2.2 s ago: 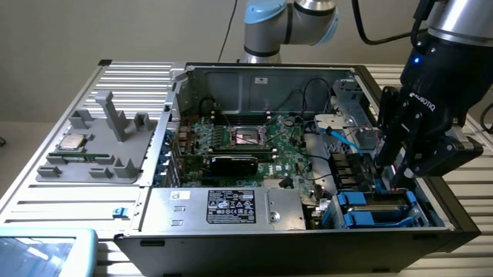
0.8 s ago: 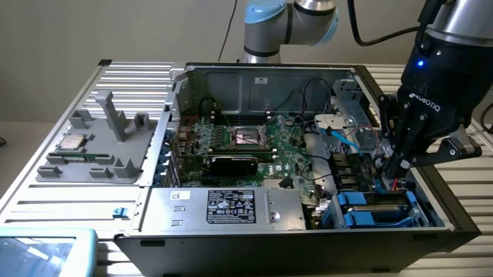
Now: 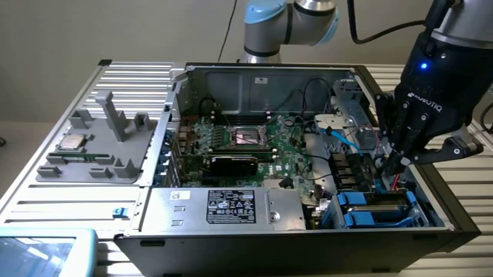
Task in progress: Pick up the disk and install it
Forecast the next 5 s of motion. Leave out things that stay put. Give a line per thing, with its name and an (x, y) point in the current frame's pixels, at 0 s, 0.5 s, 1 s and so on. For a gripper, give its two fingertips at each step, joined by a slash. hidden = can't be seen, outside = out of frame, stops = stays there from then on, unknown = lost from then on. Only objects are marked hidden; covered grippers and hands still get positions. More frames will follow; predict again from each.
gripper: (393, 171)/(393, 171) (391, 166)/(390, 166) (389, 164)/(388, 163) (387, 163)/(387, 163) stops

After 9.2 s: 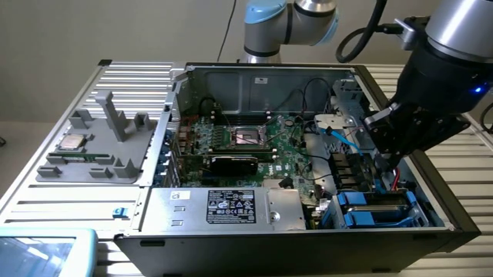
gripper: (384, 165)/(384, 165) (385, 172)/(385, 172) (384, 181)/(383, 181) (382, 184)/(382, 184) (381, 189)/(381, 189) (380, 194)/(380, 194) (380, 193)/(380, 193) (388, 188)/(388, 189) (398, 189)/(397, 189) (402, 190)/(401, 190) (399, 193)/(399, 193)

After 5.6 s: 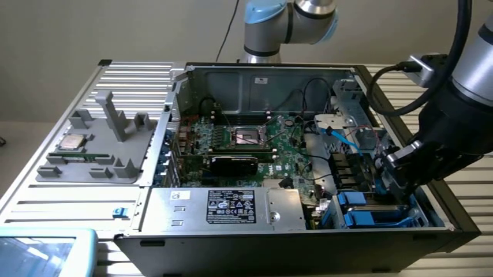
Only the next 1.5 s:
gripper: (397, 196)/(397, 196) (401, 190)/(401, 190) (406, 176)/(405, 176) (410, 160)/(409, 160)

